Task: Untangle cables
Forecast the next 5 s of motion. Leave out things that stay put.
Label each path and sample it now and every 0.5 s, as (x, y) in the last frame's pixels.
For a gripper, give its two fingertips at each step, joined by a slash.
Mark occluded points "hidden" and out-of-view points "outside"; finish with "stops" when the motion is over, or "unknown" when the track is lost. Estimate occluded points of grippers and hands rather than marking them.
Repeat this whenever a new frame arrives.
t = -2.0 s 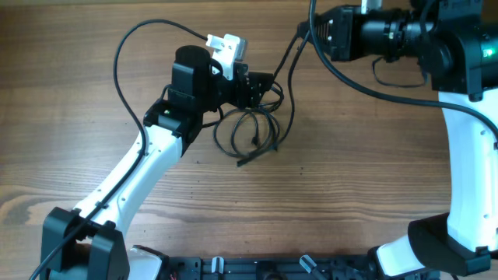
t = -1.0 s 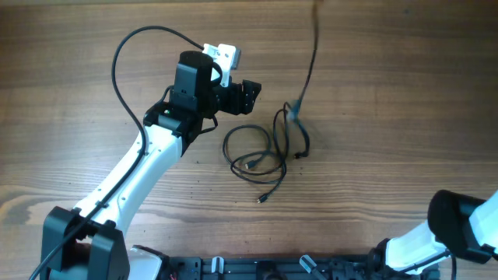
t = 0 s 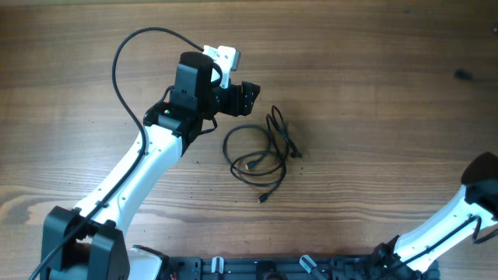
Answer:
long black cable: (479, 66) (473, 58) (467, 51) (466, 57) (464, 64) (455, 71) (450, 75) stops
black USB cable: (272, 152) (271, 152) (270, 152) (270, 152) (269, 152) (269, 152) (269, 152) (269, 152) (269, 152) (262, 101) (257, 73)
coiled black cable: (255, 154) (255, 154) (255, 154) (255, 154) (255, 154) (255, 154) (255, 154) (255, 154) (255, 154) (251, 121) (248, 97)
robot's left gripper: (232, 82)/(259, 89) (232, 82)/(259, 89) (232, 82)/(259, 89) (232, 82)/(259, 89) (232, 82)/(258, 89) (232, 82)/(258, 89) (232, 82)/(258, 89) (223, 97)/(241, 94) (250, 131)/(269, 118) (265, 91)/(265, 90) (235, 18)/(235, 18)
robot's right gripper: outside outside (482, 22)/outside outside (481, 18)/outside (464, 58)/outside (423, 35)/(453, 49) (347, 51)/(367, 62) (328, 57)/(351, 66) (328, 58)/(351, 68) (322, 37)/(339, 41)

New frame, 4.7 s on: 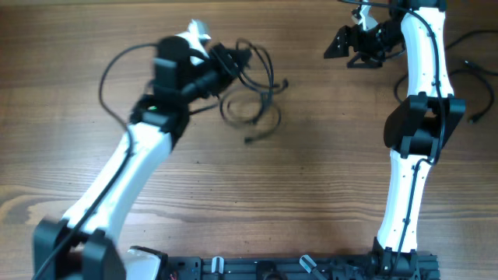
black USB cable: (259, 80) (256, 68) (253, 60) (249, 64) (259, 50) (273, 40) (277, 37) (313, 43) (486, 131) (478, 103) (472, 105)
coiled black cable: (249, 107) (247, 90) (245, 83) (243, 101) (243, 103) (274, 94) (289, 114) (295, 130) stops
robot's left gripper: (249, 51)/(249, 51) (236, 26)/(236, 25) (243, 41)/(244, 41) (241, 45)/(245, 40) (230, 58)/(238, 48) (211, 52)/(222, 40) (221, 58)/(242, 52) (225, 81)/(246, 72) stops
robot's right gripper: (324, 55)/(345, 64) (329, 15)/(347, 11) (250, 52)/(263, 31) (254, 34)/(254, 34) (275, 19)/(275, 19) outside outside outside outside outside outside

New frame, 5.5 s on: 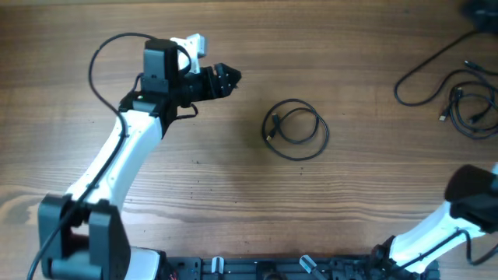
coiled black cable: (295, 130) (295, 130) (295, 130) (295, 130) (295, 130) (295, 119) (295, 108) (295, 106) (295, 106) (293, 104) (290, 106)
robot's left gripper: (215, 78)/(238, 75) (156, 90)/(186, 78) (153, 90)/(185, 78) (153, 93)/(185, 81) (153, 96)/(185, 84) stops
robot's right gripper: (449, 8)/(476, 24) (303, 49)/(335, 64) (274, 95)/(302, 111) (267, 101)/(288, 112) (266, 111)/(287, 120) (251, 122)/(260, 125) (273, 97)/(277, 98) (333, 34)/(342, 36) (306, 114)/(325, 116) (305, 115)/(322, 118) (311, 117)/(319, 118)

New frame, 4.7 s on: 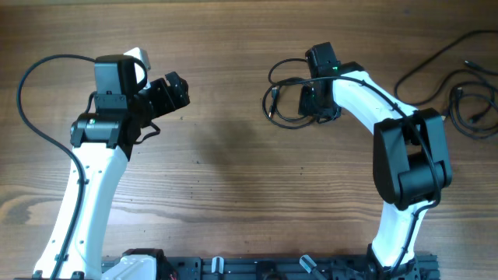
coiled black cable: (292, 103) (289, 108) (331, 88) (373, 69) (415, 49) stops
robot's right gripper: (304, 110)/(320, 113) (316, 113)/(316, 113) (407, 34)/(407, 34) (440, 20)/(440, 20) (411, 36)/(438, 57) (360, 39)/(401, 41) (341, 56)/(385, 57) (378, 37)/(431, 36) (373, 126)/(418, 124) (360, 142)/(399, 142) (360, 142)/(399, 142)

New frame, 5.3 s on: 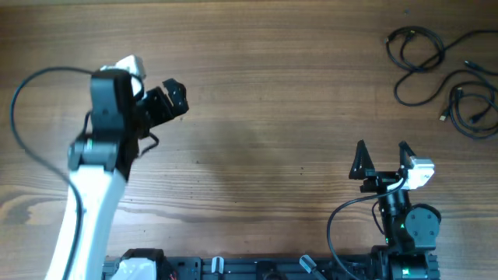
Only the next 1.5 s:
robot's left gripper: (147, 102)/(183, 88) (133, 134)/(173, 133) (140, 149)/(177, 148) (140, 149)/(177, 148)

